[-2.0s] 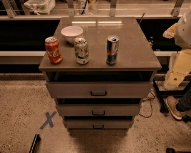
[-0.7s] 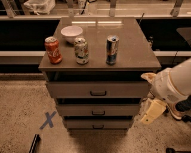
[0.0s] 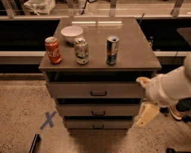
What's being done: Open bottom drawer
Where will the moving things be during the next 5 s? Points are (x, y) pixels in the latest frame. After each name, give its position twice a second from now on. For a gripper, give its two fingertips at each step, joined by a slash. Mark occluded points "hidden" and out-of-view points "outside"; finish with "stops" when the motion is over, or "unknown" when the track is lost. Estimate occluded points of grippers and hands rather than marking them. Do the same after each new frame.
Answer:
robot gripper with yellow fingers: (137, 80)/(138, 125) (126, 104)/(129, 144) (122, 117)/(126, 152) (119, 117)/(121, 152) (115, 121)/(115, 152) (112, 122)/(110, 152) (110, 123)/(107, 152) (111, 124)/(107, 152) (112, 123)/(108, 151) (114, 119)/(111, 147) (118, 116)/(115, 141)

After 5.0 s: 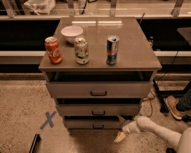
gray drawer with black handle: (98, 123) (98, 123) (98, 123) (98, 124) (98, 126) (98, 126) (98, 126) (98, 127) (98, 128) stops
robot gripper with yellow fingers: (118, 116)/(115, 141) (118, 116)/(114, 138) (115, 118)/(113, 133) (114, 122)/(113, 130) (114, 123)/(113, 134) (115, 120)/(113, 138) (117, 117)/(114, 142) (116, 124)/(114, 141) (116, 129)/(114, 141) (115, 133)/(115, 146) (117, 129)/(116, 149)

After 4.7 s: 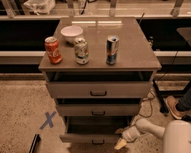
gray drawer with black handle: (98, 130) (98, 129) (98, 128) (98, 129) (98, 129) (98, 133) (98, 134) stops
robot gripper with yellow fingers: (115, 133)/(115, 149) (118, 127)/(116, 149) (118, 122)/(117, 147) (117, 122)/(116, 143) (115, 129)/(113, 141) (114, 138)/(114, 145) (115, 135)/(115, 149) (117, 128)/(116, 151) (117, 127)/(116, 147) (117, 129)/(116, 141) (115, 134)/(115, 135)

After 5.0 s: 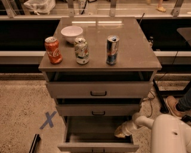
gray drawer with black handle: (98, 134) (98, 134) (98, 135) (98, 136) (98, 138) (98, 139) (98, 141) stops
robot gripper with yellow fingers: (115, 134)/(115, 135) (111, 135)/(111, 136) (109, 138)/(110, 139) (109, 142)/(110, 143) (109, 145)/(110, 146) (109, 147)/(110, 149) (109, 150)/(109, 151) (109, 151)/(110, 152) (113, 146)/(113, 148) (114, 142)/(114, 144) (114, 142)/(114, 144)

